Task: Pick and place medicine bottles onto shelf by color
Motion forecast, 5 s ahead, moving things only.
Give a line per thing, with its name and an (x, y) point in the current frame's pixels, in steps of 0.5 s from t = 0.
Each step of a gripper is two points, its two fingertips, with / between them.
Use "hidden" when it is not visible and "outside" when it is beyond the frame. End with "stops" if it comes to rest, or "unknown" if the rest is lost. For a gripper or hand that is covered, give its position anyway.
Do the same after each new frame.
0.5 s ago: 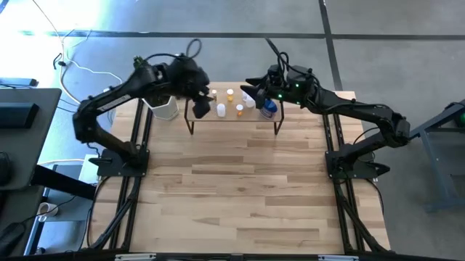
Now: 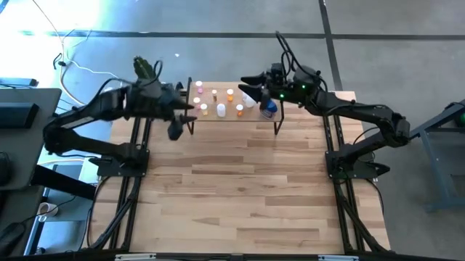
robot's left gripper: (194, 106)/(197, 116) (188, 127)/(189, 137) (179, 131)/(180, 140) (182, 137)/(182, 144) (185, 145)/(185, 149) stops
robot's right gripper: (239, 85)/(241, 79) (238, 92)/(239, 85) (273, 87)/(269, 78) (312, 117)/(307, 101) (298, 134)/(295, 120) (299, 142)/(296, 131) (295, 150)/(292, 141) (294, 154)/(292, 145) stops

